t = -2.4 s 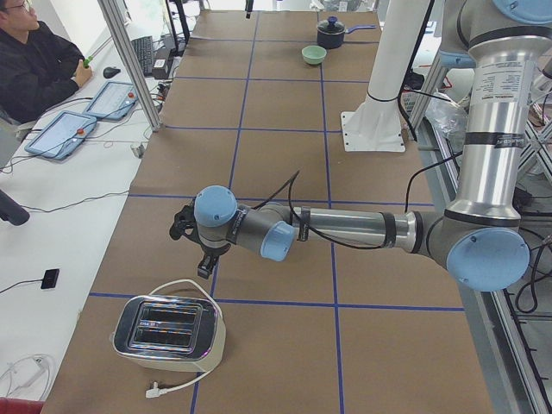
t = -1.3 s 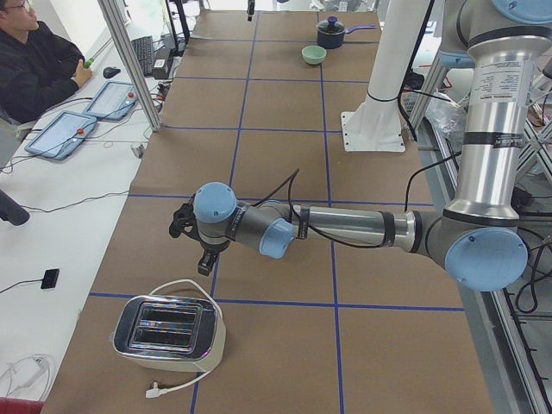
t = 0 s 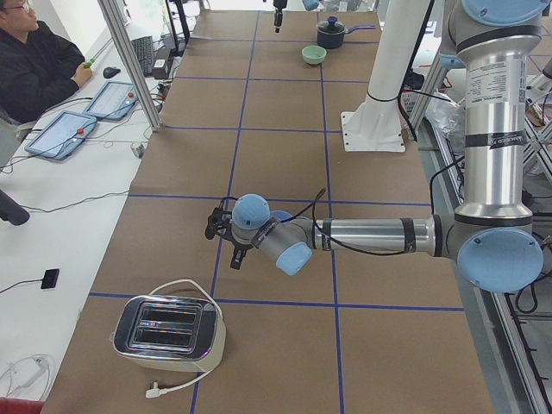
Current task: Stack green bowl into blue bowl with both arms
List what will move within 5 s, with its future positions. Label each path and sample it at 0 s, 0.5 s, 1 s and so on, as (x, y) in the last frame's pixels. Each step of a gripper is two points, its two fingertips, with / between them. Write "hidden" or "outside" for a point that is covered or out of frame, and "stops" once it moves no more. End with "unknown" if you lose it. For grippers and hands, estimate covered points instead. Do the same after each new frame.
blue bowl: (278, 228) (278, 228) (278, 228) (278, 228) (278, 228) (278, 228) (270, 214) (249, 178) (236, 151) (237, 135) (239, 125)
robot's left gripper: (237, 261)/(246, 236) (241, 258)/(250, 232) (245, 256)/(254, 232) (255, 252)/(263, 229) (263, 252)/(270, 231) (266, 248)/(269, 239) (266, 240)/(267, 239) (250, 202)/(250, 201) (236, 161)/(236, 160) (236, 143)/(236, 142) (239, 136)/(239, 135)
robot's right gripper: (276, 34)/(274, 27) (277, 34)/(275, 27) (278, 36)/(277, 29) (278, 36)/(277, 29) (278, 36)/(276, 29) (277, 36)/(276, 29) (278, 37)/(276, 30) (282, 42)/(280, 35) (290, 45)/(287, 39) (300, 46)/(295, 41) (307, 46)/(301, 41)

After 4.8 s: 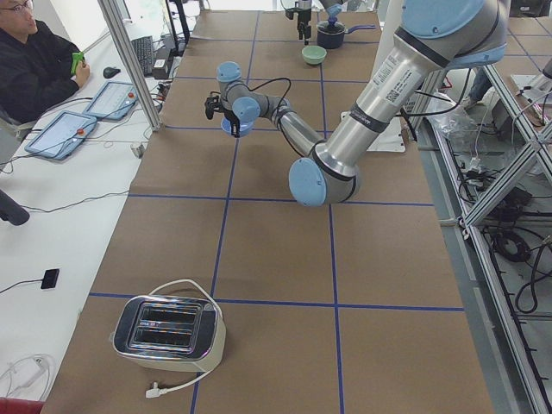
blue bowl: (237, 126) (242, 124) (250, 124) (259, 123) (264, 123) stops
green bowl: (314, 55) (314, 55) (314, 55) (314, 55) (314, 55) (314, 55) (311, 55) (307, 54) (303, 54) (286, 54) (259, 56)
robot's left gripper: (237, 137)/(237, 136) (242, 135)/(242, 135) (250, 135)/(250, 134) (260, 134)/(260, 134) (265, 135)/(265, 134) (266, 135)/(266, 130) (261, 135)/(261, 118) (251, 135)/(252, 117) (243, 156)/(246, 137) (234, 195)/(242, 174) (226, 230)/(236, 207)
robot's right gripper: (305, 46)/(299, 41) (309, 47)/(303, 42) (310, 49)/(304, 43) (310, 49)/(303, 44) (310, 50)/(303, 44) (310, 50)/(303, 45) (310, 51)/(304, 47) (308, 52)/(307, 51) (304, 53)/(304, 52) (279, 48)/(279, 48) (255, 51)/(255, 51)

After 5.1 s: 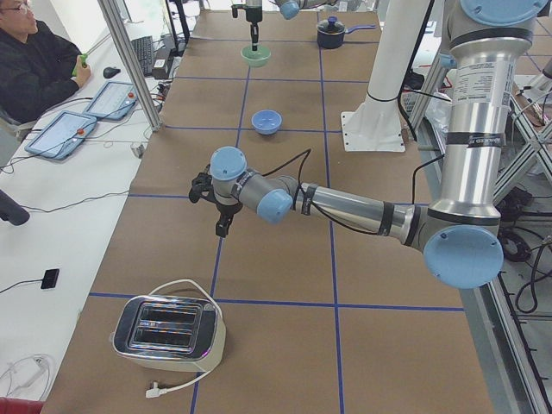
green bowl: (256, 56) (259, 74) (262, 92) (265, 110) (264, 113) (264, 115) (264, 117) stops
robot's left gripper: (225, 235)/(235, 211) (220, 269)/(233, 242) stops
robot's right gripper: (254, 53)/(254, 53) (258, 74)/(258, 73) (264, 91)/(264, 91) (265, 105)/(265, 104) (264, 108)/(264, 108) (264, 109)/(264, 109) (264, 110)/(264, 110) (264, 112)/(264, 111) (264, 113)/(263, 108) (252, 100)/(252, 92) (238, 67)/(238, 61)

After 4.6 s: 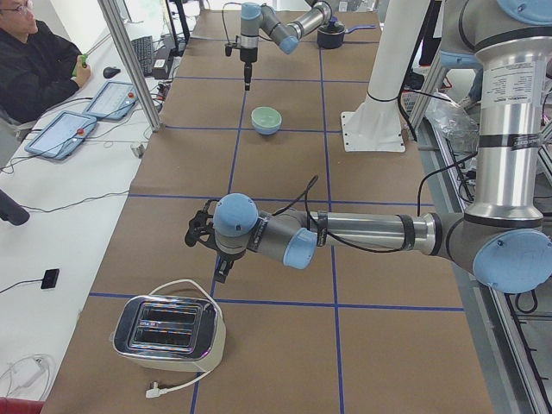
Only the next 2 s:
robot's right gripper: (247, 91)/(247, 84) (237, 59)/(237, 53) (243, 40)/(242, 34) (251, 32)/(251, 26) (254, 24)/(255, 18)

